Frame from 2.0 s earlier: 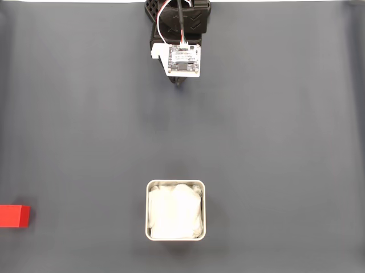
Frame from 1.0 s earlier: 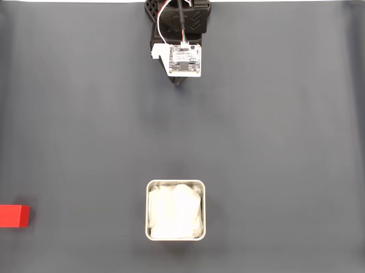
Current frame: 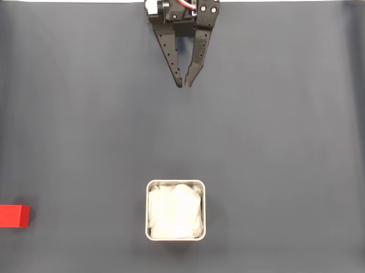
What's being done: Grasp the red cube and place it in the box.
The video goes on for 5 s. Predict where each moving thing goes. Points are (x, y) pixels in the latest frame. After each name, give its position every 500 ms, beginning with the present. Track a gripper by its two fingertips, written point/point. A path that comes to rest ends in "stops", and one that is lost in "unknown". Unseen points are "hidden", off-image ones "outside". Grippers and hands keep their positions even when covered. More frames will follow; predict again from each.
gripper: (180, 87)/(188, 86) (156, 102)/(163, 104) (124, 107)/(130, 111) (88, 116)/(94, 121) (66, 131)/(88, 147) (48, 145)/(83, 169) (31, 157)/(73, 186) (20, 168)/(67, 199) (14, 178)/(64, 209) (7, 187)/(60, 218) (4, 193)/(57, 224)

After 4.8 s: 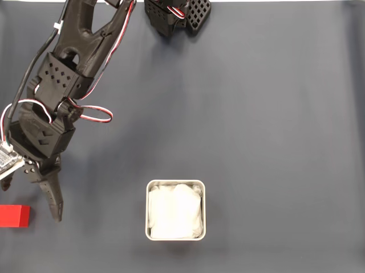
red cube: (14, 216) (14, 216) (14, 216) (14, 217) (15, 217) (17, 221) stops
gripper: (5, 191)/(58, 222) (2, 197)/(55, 228) (1, 203)/(52, 234) (1, 205)/(53, 237) (2, 208)/(54, 240) (7, 211)/(59, 243) (11, 213)/(64, 245) (11, 214)/(52, 243) (9, 216)/(33, 239) (7, 217)/(27, 238) (9, 217)/(29, 237)

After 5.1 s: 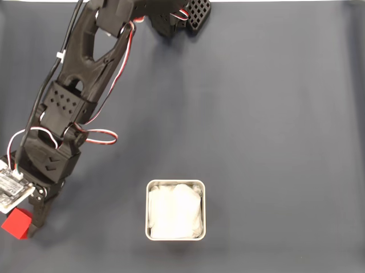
red cube: (18, 223) (33, 226) (75, 221) (117, 215) (159, 209) (167, 206) (176, 203) (180, 202) (180, 203) (180, 206) (178, 207)
gripper: (9, 217)/(30, 237) (21, 220)/(46, 240) (61, 217)/(89, 232) (102, 214)/(132, 225) (143, 212)/(175, 217) (152, 208)/(184, 213) (162, 205)/(192, 210) (165, 205)/(195, 209) (165, 206)/(195, 210) (165, 207)/(223, 200) (165, 208)/(242, 193)

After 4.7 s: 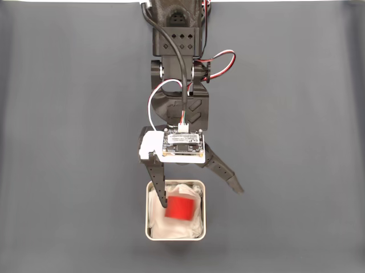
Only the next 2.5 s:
red cube: (180, 208) (177, 207) (174, 207) stops
gripper: (165, 208)/(242, 193) (164, 208)/(242, 193) (163, 208)/(242, 193) (166, 204)/(205, 200) (182, 157)/(191, 158) (182, 104)/(189, 106)

